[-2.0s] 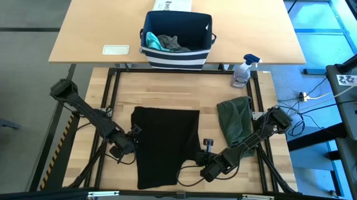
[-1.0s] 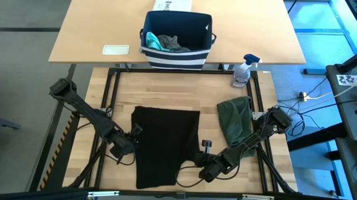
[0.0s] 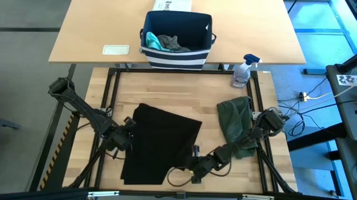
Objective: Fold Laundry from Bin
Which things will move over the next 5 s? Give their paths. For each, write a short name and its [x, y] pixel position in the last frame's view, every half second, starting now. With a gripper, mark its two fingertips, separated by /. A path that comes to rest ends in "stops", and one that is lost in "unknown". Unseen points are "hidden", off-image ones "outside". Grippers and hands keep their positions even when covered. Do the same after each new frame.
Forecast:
black t-shirt: [158, 145] [158, 145] [158, 145] [158, 145] [158, 145] [159, 142] [164, 133] stops
robot's left gripper: [127, 135]/[127, 135] [128, 133]/[127, 134] [133, 123]/[132, 125] [145, 114]/[145, 115] [149, 111]/[148, 111] [151, 106]/[151, 106] [154, 94]/[154, 95] [143, 131]/[143, 132] [136, 163]/[135, 165] [134, 159]/[130, 164] [133, 158]/[129, 163]
robot's right gripper: [184, 165]/[184, 165] [179, 172]/[179, 166] [184, 163]/[185, 154] [190, 143]/[193, 137] [195, 126]/[197, 123] [198, 121]/[200, 120] [202, 111]/[204, 109] stops

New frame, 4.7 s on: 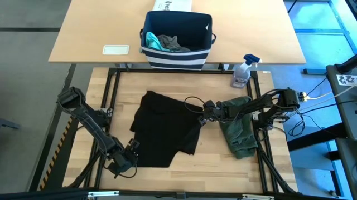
robot's left gripper: [133, 157]/[130, 162] [131, 161]/[129, 164] [132, 164]/[131, 164] [126, 171]/[126, 171] [129, 171]/[128, 172] [136, 169]/[135, 171] [132, 178]/[131, 179] [132, 165]/[131, 167] [134, 168]/[133, 171] [137, 166]/[134, 171] [137, 165]/[136, 167]

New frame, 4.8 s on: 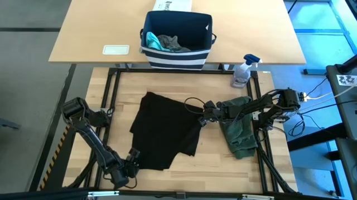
black t-shirt: [164, 131] [164, 131] [163, 130] [162, 133] [163, 134] [162, 134] [162, 135] [161, 135] [159, 135] stops
robot's left gripper: [137, 165]/[135, 169] [137, 165]/[137, 165] [128, 166]/[128, 166] [125, 171]/[124, 172] [125, 179]/[123, 182] [143, 153]/[142, 155] [152, 129]/[152, 130] [155, 111]/[155, 111] [154, 103]/[154, 103] [155, 95]/[155, 95] [162, 111]/[162, 111]
robot's right gripper: [201, 113]/[203, 111] [202, 113]/[204, 111] [202, 113]/[204, 111] [202, 113]/[204, 111] [201, 114]/[202, 112] [196, 119]/[198, 117] [192, 123]/[193, 120] [191, 132]/[192, 130] [185, 147]/[186, 144] [182, 154]/[182, 151] [190, 136]/[191, 133]

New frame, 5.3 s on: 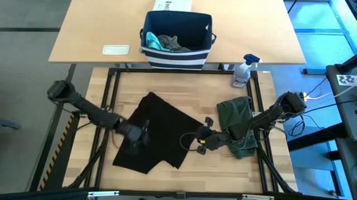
black t-shirt: [157, 135] [157, 135] [157, 135] [157, 135] [157, 135] [157, 134] [158, 133] [160, 131] [162, 129] stops
robot's left gripper: [151, 142]/[151, 142] [141, 160]/[141, 160] [141, 169]/[139, 173] [136, 165]/[131, 173] [134, 157]/[130, 164] [133, 157]/[132, 160] [131, 158]/[131, 158] [137, 147]/[137, 147] [147, 129]/[147, 129] [156, 121]/[155, 121] [159, 119]/[156, 121]

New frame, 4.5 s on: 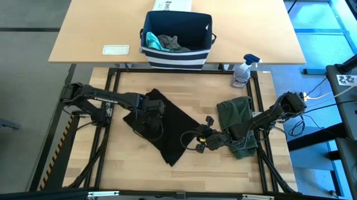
robot's left gripper: [156, 121]/[155, 121] [159, 119]/[156, 121] [157, 107]/[154, 111] [152, 111]/[150, 115] [154, 101]/[152, 104] [150, 107]/[148, 111] [154, 106]/[153, 110] [154, 109]/[152, 113] [156, 108]/[155, 110] [158, 103]/[157, 105] [159, 140]/[158, 143]
robot's right gripper: [190, 132]/[191, 129] [190, 133]/[191, 130] [190, 133]/[191, 130] [190, 133]/[191, 130] [190, 133]/[191, 130] [190, 133]/[191, 130] [190, 133]/[191, 130] [190, 133]/[191, 130] [190, 133]/[191, 130] [191, 133]/[192, 129] [193, 122]/[194, 119]

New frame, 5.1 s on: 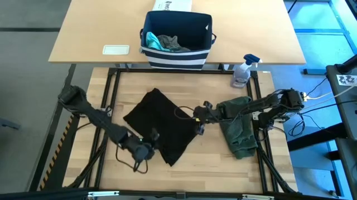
black t-shirt: [162, 126] [162, 126] [162, 126] [163, 126] [164, 128] [162, 136] [159, 142] [151, 147] [151, 146] [151, 144] [152, 143]
robot's left gripper: [160, 146]/[159, 148] [161, 150]/[157, 153] [162, 143]/[157, 150] [167, 142]/[163, 148] [166, 149]/[165, 149] [157, 160]/[156, 160] [148, 165]/[148, 165] [141, 169]/[141, 170] [140, 167]/[140, 167] [139, 163]/[139, 164] [139, 161]/[139, 162]
robot's right gripper: [192, 120]/[193, 117] [192, 120]/[193, 118] [191, 121]/[192, 119] [191, 121]/[192, 119] [190, 121]/[191, 118] [194, 130]/[194, 127] [198, 135]/[198, 132] [195, 150]/[191, 144] [187, 152]/[182, 146] [186, 160]/[180, 154] [183, 163]/[181, 161]

